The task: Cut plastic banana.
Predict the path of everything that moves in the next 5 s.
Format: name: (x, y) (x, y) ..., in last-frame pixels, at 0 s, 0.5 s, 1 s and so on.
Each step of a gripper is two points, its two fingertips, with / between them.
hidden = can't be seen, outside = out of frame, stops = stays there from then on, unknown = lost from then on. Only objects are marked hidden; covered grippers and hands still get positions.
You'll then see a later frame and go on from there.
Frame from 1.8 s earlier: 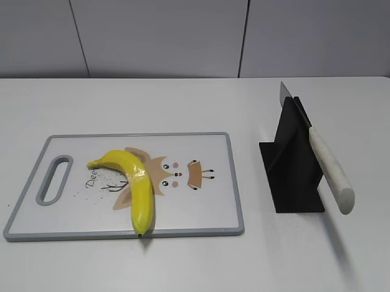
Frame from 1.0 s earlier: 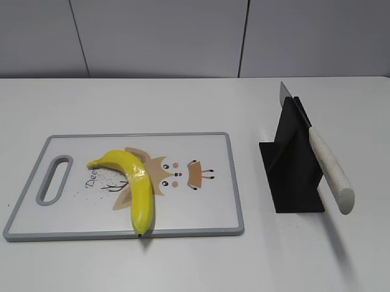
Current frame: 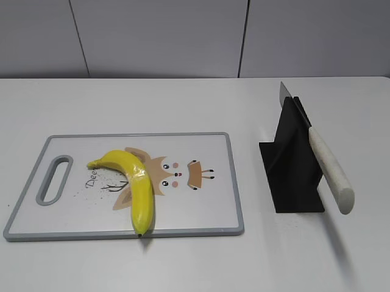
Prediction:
white-handled knife: (317, 145) (317, 145) (317, 145) (317, 145) (317, 145) (317, 145) (318, 146) (320, 147) (329, 135) (334, 118) (311, 66)
robot's right gripper: outside outside outside (366, 158)/outside (316, 160)/(361, 154) (307, 183)/(349, 177) (312, 191)/(332, 190) (319, 193)/(333, 192) (326, 179)/(341, 178) (340, 156)/(355, 156) (327, 105)/(339, 101)

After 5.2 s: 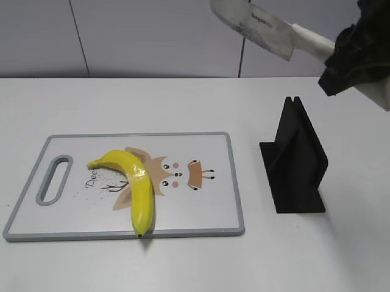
white-handled knife: (301, 45) (244, 68) (194, 107) (158, 131) (151, 138) (154, 140) (156, 147) (166, 162) (164, 146) (159, 123) (167, 124)
robot's left gripper: outside outside (24, 49)/(39, 89) (78, 107)/(72, 141) (87, 123)/(80, 153) (87, 142)/(84, 156) (89, 149)/(89, 150) (107, 182)/(107, 182) (107, 175)/(107, 175) (89, 133)/(89, 133) (98, 106)/(102, 139)
robot's right gripper: (325, 89)/(336, 83) (288, 100)/(293, 91) (249, 118)/(252, 110) (212, 144)/(212, 135) (212, 148)/(212, 139) (212, 147)/(211, 138) (211, 146)/(210, 138) (221, 176)/(219, 168) (221, 174)/(220, 166) (224, 132)/(223, 123) (225, 131)/(224, 121)

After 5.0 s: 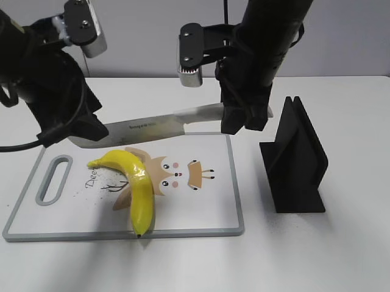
white-handled knife: (167, 124) (196, 104) (251, 85) (310, 83) (339, 100) (331, 112) (323, 124) (319, 130) (316, 136) (314, 139) (314, 139)
robot's left gripper: (98, 106)/(102, 139) (45, 55)/(73, 83) outside outside outside outside stops
robot's right gripper: (225, 131)/(224, 121) (240, 118)/(244, 109) (256, 100)/(268, 96) (328, 110)/(344, 109) (334, 142)/(350, 143) (336, 150)/(352, 150) (321, 158)/(336, 157) (314, 168)/(328, 167) (301, 166)/(350, 161) outside outside

